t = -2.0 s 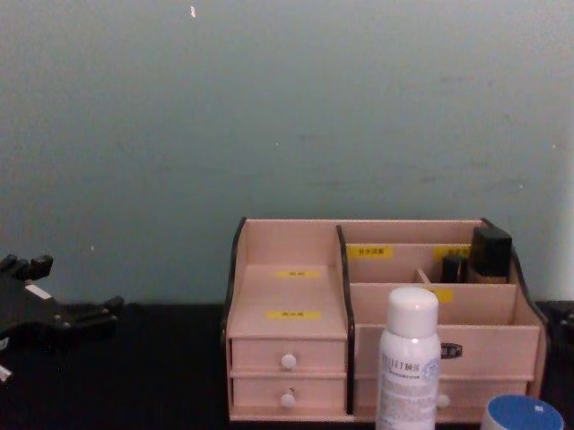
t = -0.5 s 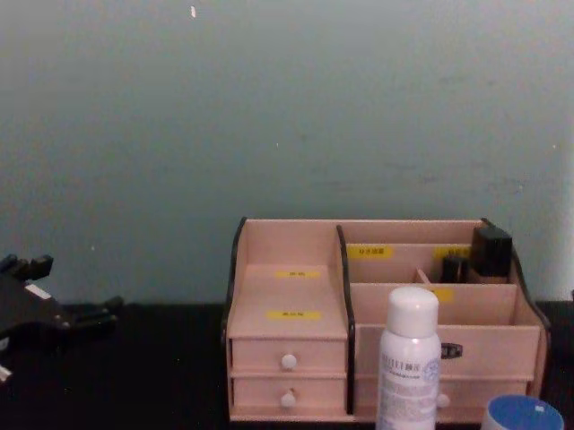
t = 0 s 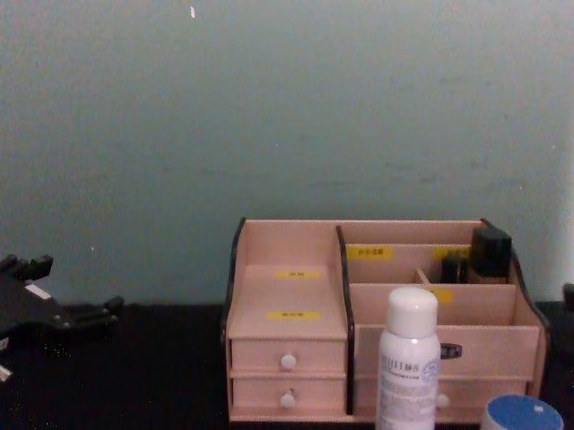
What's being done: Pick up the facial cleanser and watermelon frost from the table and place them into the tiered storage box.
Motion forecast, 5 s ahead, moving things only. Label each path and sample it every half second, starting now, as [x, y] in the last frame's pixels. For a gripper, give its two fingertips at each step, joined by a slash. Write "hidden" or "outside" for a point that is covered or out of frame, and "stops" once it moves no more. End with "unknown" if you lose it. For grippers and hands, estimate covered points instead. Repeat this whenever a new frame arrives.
white spray bottle: [409, 383] [409, 383] [409, 383] [409, 383] [409, 383] [409, 383] [409, 383] [409, 382] [410, 382] [410, 378] [411, 340]
robot's right gripper: [572, 293]/outside [491, 335]/[542, 285] [456, 373]/[502, 323] [427, 402]/[469, 348] [405, 404]/[446, 352] [392, 396]/[433, 346] [383, 393]/[425, 346] [383, 394]/[425, 347] [387, 386]/[418, 352] [390, 382]/[415, 355] [388, 357]/[411, 330]

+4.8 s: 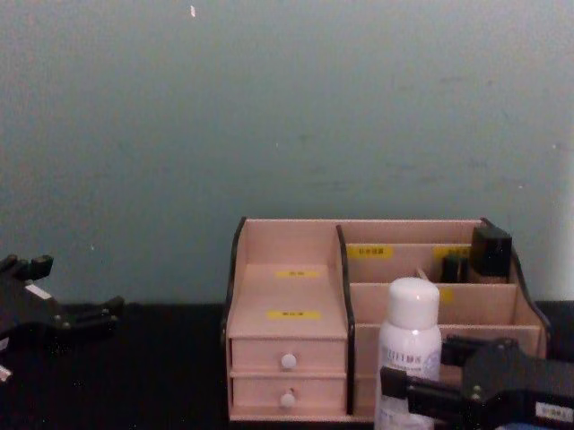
white spray bottle: [409, 374] [413, 289] [415, 241] [418, 193] [411, 194] [401, 210] [397, 229] [396, 245] [392, 249] [388, 254] [395, 254]
robot's right gripper: [389, 377]/[413, 349] [395, 287]/[420, 266] [404, 194]/[433, 182] [401, 180]/[431, 169] [392, 187]/[421, 177] [383, 207]/[412, 196] [378, 227]/[407, 215] [380, 242]/[408, 229] [380, 241]/[408, 228] [376, 242]/[413, 225] [372, 246]/[419, 223]

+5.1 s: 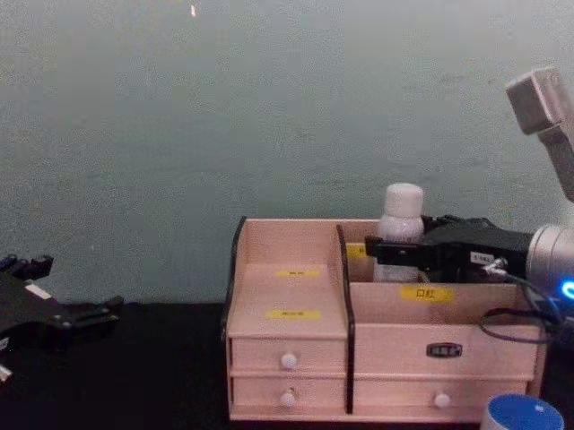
robot's right gripper: [372, 246]/[419, 223] [384, 211]/[433, 186] [458, 221]/[505, 190] [514, 304]/[555, 264] [513, 395]/[551, 354] [511, 425]/[550, 384] outside/[549, 396] outside/[549, 402] outside/[548, 402] outside/[548, 401] outside/[541, 407]

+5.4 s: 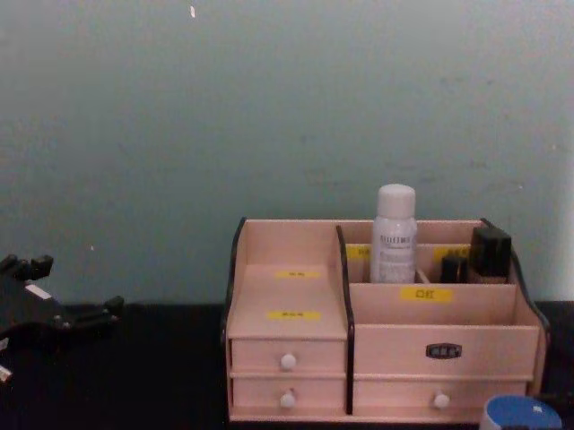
clear jar with blue lid: [517, 428] [516, 428] [492, 417] [428, 367] [364, 325] [319, 298] [300, 281] [292, 271] [291, 273] stops
robot's right gripper: outside/[541, 407] outside/[540, 404] [495, 406]/[516, 375] [425, 349]/[447, 321] [356, 309]/[380, 284] [311, 277]/[337, 255] [293, 265]/[321, 247] [287, 253]/[315, 238] [285, 257]/[314, 244] stops

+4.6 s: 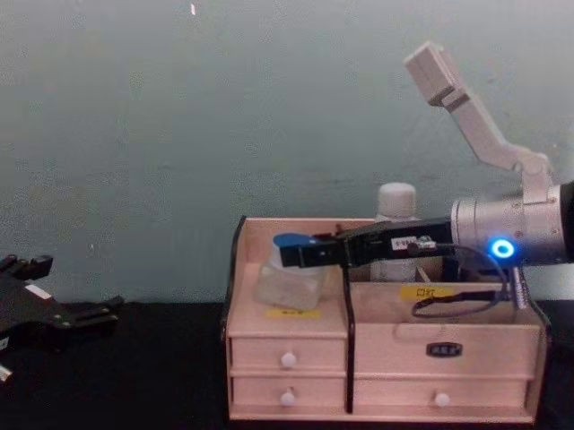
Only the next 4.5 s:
robot's right gripper: [287, 256]/[316, 244] [284, 257]/[318, 242] [282, 260]/[322, 242] [296, 222]/[337, 204] [395, 248]/[427, 227] [554, 223]/outside outside outside stops

